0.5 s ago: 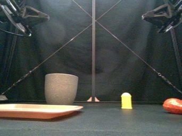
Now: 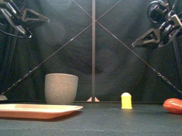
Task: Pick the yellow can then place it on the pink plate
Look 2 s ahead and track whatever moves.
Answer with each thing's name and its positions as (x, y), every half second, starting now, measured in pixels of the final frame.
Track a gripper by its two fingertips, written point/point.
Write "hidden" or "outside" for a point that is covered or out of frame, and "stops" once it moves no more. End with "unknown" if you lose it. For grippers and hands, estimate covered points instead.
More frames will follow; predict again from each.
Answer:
right gripper: (132, 44)/(133, 46) (125, 51)/(126, 55) (124, 75)/(126, 80) (123, 92)/(124, 93) (123, 103)/(122, 101)

